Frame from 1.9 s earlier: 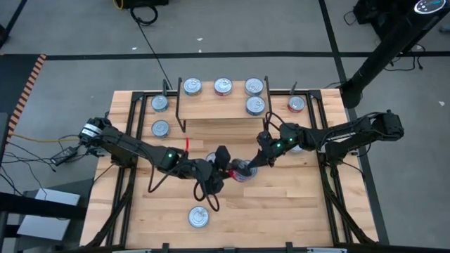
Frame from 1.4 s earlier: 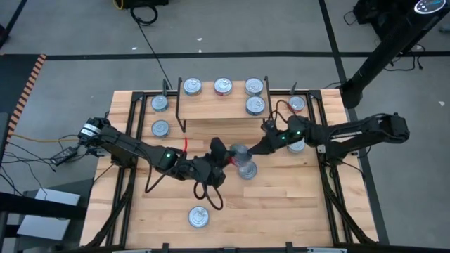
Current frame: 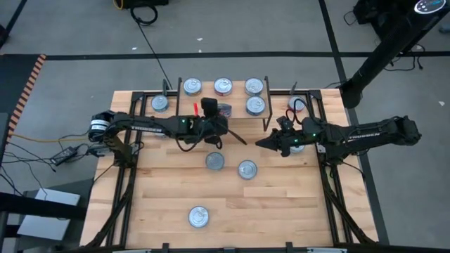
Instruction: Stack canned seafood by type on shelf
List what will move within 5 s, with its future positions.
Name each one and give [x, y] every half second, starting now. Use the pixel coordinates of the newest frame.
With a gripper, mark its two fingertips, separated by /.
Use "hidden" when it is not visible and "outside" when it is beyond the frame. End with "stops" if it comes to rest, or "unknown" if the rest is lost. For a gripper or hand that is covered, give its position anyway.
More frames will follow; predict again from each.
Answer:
robot's left gripper: [219, 109]/[219, 115] [222, 112]/[222, 121] [215, 107]/[216, 116] [219, 109]/[223, 117] [219, 115]/[219, 115] [210, 113]/[211, 113] [214, 112]/[214, 112] [197, 111]/[197, 111] [176, 112]/[176, 112] [165, 110]/[165, 110] [164, 106]/[164, 106]
robot's right gripper: [255, 143]/[255, 143] [255, 144]/[255, 144] [255, 144]/[255, 144] [256, 145]/[256, 145] [256, 149]/[256, 149] [256, 149]/[256, 149] [256, 149]/[256, 149] [256, 148]/[256, 148] [253, 142]/[253, 142] [251, 129]/[251, 129] [253, 128]/[253, 128]

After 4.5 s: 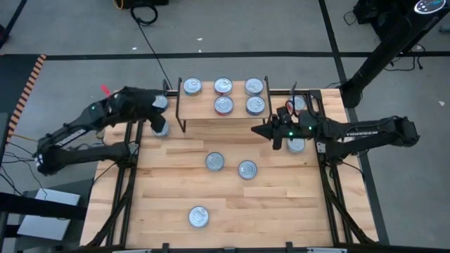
robot's left gripper: [165, 110]/[165, 110] [164, 106]/[164, 106] [153, 108]/[153, 108] [155, 108]/[156, 109] [157, 107]/[159, 112] [157, 108]/[160, 112] [159, 109]/[159, 110] [156, 107]/[156, 107] [155, 104]/[155, 104] [156, 105]/[157, 105] [157, 114]/[160, 118]

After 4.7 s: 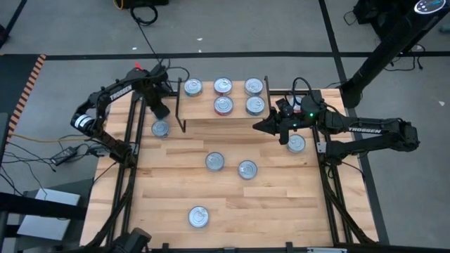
teal-labelled can: [160, 108] [160, 109] [160, 110] [160, 111] [158, 110] [156, 108] [153, 105] [158, 89] [170, 90] [187, 101] [194, 107]
robot's left gripper: [156, 109]/[158, 111] [155, 113]/[158, 117] [156, 115]/[157, 118] [157, 115]/[158, 119] [160, 115]/[160, 116] [158, 116]/[158, 116] [155, 110]/[155, 110] [155, 94]/[155, 94] [170, 91]/[170, 91] [187, 105]/[187, 105] [193, 113]/[193, 113]

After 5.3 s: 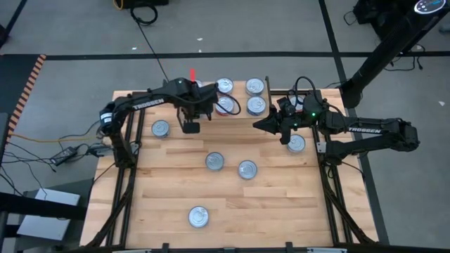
robot's left gripper: [194, 114]/[194, 114] [191, 114]/[191, 114] [192, 115]/[192, 115] [191, 115]/[191, 115] [193, 109]/[193, 114] [193, 103]/[193, 104] [191, 110]/[191, 110] [194, 108]/[194, 108] [198, 105]/[198, 105] [200, 103]/[200, 103] [207, 95]/[207, 95]

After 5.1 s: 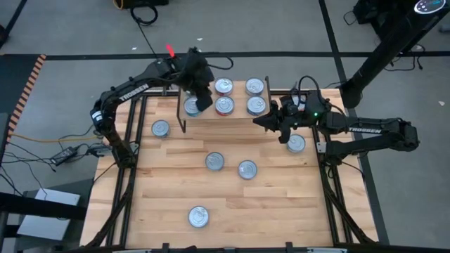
robot's left gripper: [211, 94]/[211, 94] [230, 99]/[230, 99] [218, 124]/[218, 124] [210, 150]/[210, 150] [173, 146]/[173, 146] [167, 137]/[167, 137] [165, 130]/[165, 130] [169, 140]/[169, 140] [180, 148]/[180, 148] [190, 151]/[190, 151] [175, 145]/[176, 150]
robot's right gripper: [253, 120]/[253, 120] [250, 115]/[250, 115] [249, 119]/[249, 118] [250, 134]/[250, 134] [248, 130]/[248, 129] [240, 133]/[240, 133] [232, 129]/[232, 129] [232, 126]/[232, 126] [231, 137]/[231, 137] [232, 142]/[232, 141] [232, 136]/[232, 135]

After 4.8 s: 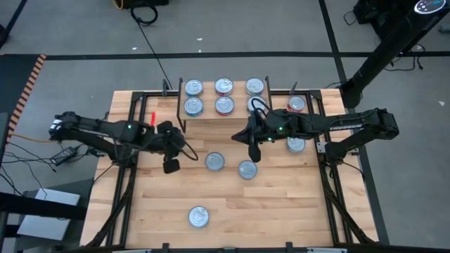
teal-labelled can: [193, 107] [193, 107] [193, 107] [193, 107] [193, 107] [194, 107] [196, 112] [198, 117] stops
blue-labelled can: hidden hidden hidden hidden hidden [164, 127] [165, 135] [164, 140] [165, 136] stops
robot's left gripper: [182, 148]/[183, 150] [166, 129]/[167, 131] [165, 124]/[165, 124] [168, 124]/[168, 124] [152, 110]/[153, 110] [160, 116]/[160, 116] [167, 126]/[167, 126] [168, 129]/[168, 129] [166, 130]/[172, 131] [161, 129]/[173, 132] [162, 130]/[174, 133]

